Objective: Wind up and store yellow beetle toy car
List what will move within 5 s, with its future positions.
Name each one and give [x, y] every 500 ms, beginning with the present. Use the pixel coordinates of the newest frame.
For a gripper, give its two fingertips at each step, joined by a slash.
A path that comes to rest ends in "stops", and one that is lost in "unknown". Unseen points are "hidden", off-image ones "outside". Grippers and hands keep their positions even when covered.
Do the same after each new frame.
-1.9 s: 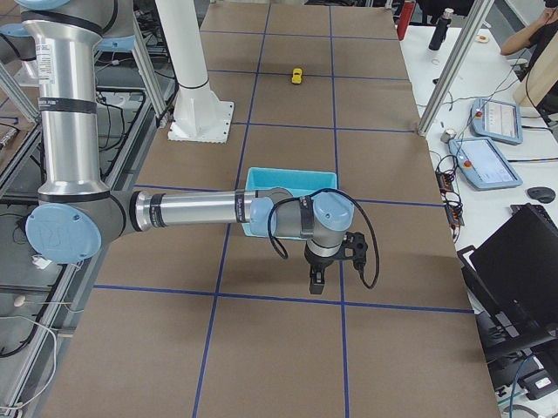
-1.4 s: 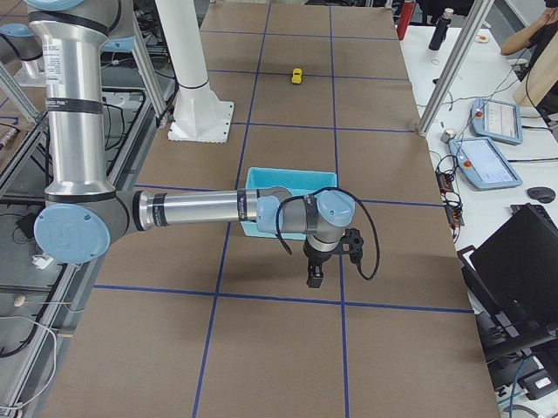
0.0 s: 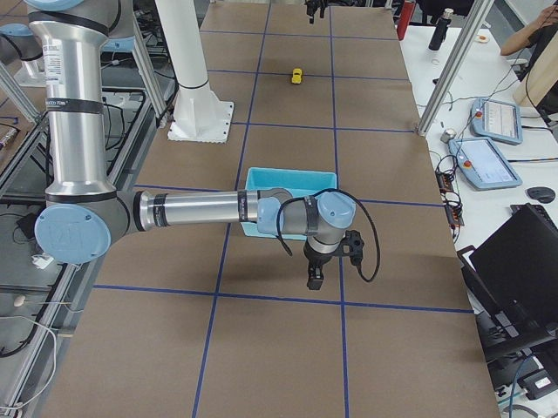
robot's left gripper: [322, 14]/[313, 19] [308, 47]/[294, 49] [302, 58]/[285, 59] [307, 61]/[290, 60] [309, 67]/[292, 66] [308, 72]/[292, 72] [306, 76]/[291, 75] [304, 76]/[291, 76] stops
robot's right gripper: [309, 257]/[310, 285] [311, 256]/[312, 284] [311, 256]/[313, 284] [311, 257]/[312, 285] [310, 258]/[311, 286] [310, 258]/[311, 286] [310, 258]/[311, 286] [311, 265]/[312, 294] [305, 287]/[311, 315] [302, 285]/[306, 315] [305, 271]/[306, 301]

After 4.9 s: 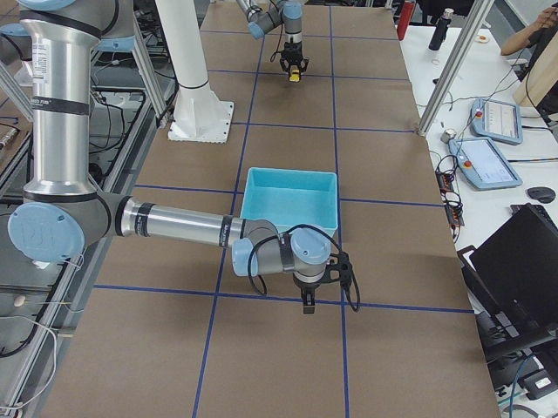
robot's right gripper: [305, 275]/[307, 305] [301, 259]/[300, 289] stops

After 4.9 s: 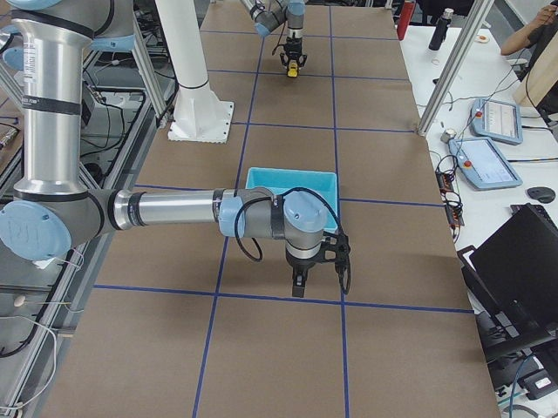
yellow beetle toy car: [293, 69] [293, 68] [292, 67] [292, 66] [292, 65] [291, 64] [290, 69] [286, 90] [274, 145] [269, 172] [269, 172]
robot's left gripper: [298, 71]/[289, 71] [298, 70]/[289, 70] [297, 69]/[289, 68] [297, 68]/[289, 67] [297, 67]/[288, 66] [297, 66]/[288, 65] [298, 65]/[287, 65] [308, 56]/[292, 56] [323, 27]/[309, 31] outside/[318, 5] outside
robot's right gripper: [302, 260]/[298, 291] [302, 260]/[299, 291] [302, 260]/[299, 291] [302, 260]/[299, 291] [302, 261]/[299, 291] [302, 261]/[299, 292] [302, 261]/[299, 292] [302, 261]/[299, 292] [302, 260]/[299, 291] [300, 263]/[297, 294] [313, 242]/[315, 272]

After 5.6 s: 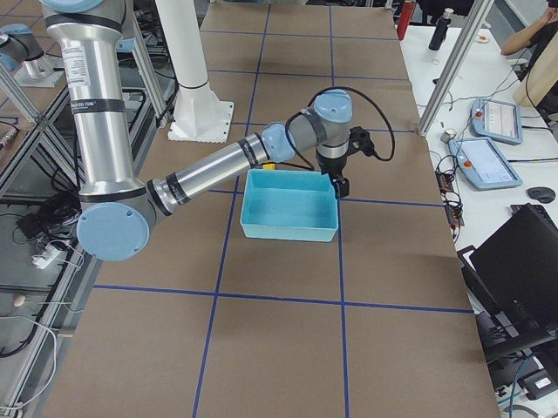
robot's right gripper: [324, 176]/[338, 198] [296, 142]/[316, 156] [279, 145]/[303, 150] [270, 154]/[293, 157] [264, 155]/[286, 158] [257, 160]/[279, 162] [256, 161]/[278, 163] [257, 163]/[278, 165] [257, 166]/[278, 168] stops

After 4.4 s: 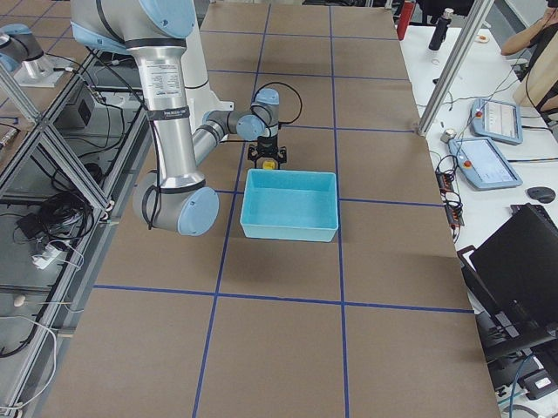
yellow beetle toy car: [269, 172] [269, 168] [269, 164] [276, 152] [292, 137] [298, 158] [304, 179] [303, 195] [296, 205] [294, 205] [291, 205]
robot's right gripper: [257, 168]/[278, 169] [257, 168]/[277, 169] [263, 168]/[273, 169] [271, 152]/[282, 153] [291, 130]/[303, 131] [298, 147]/[311, 148] [300, 178]/[312, 178] [298, 197]/[310, 197] [290, 202]/[301, 203] [284, 202]/[295, 203] [278, 198]/[295, 200]

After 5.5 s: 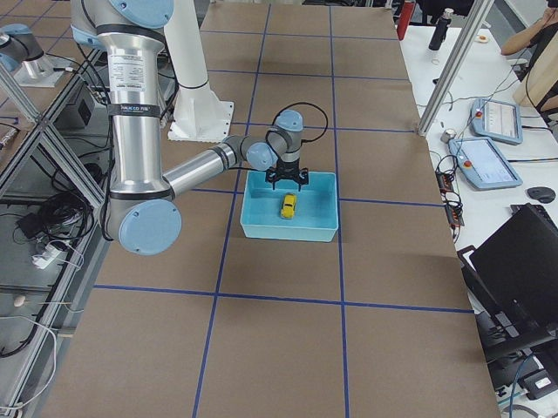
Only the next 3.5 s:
robot's right gripper: [275, 188]/[299, 190] [296, 170]/[322, 175] [317, 176]/[336, 194] [328, 223]/[334, 249] [311, 252]/[312, 281] [311, 259]/[312, 289] stops

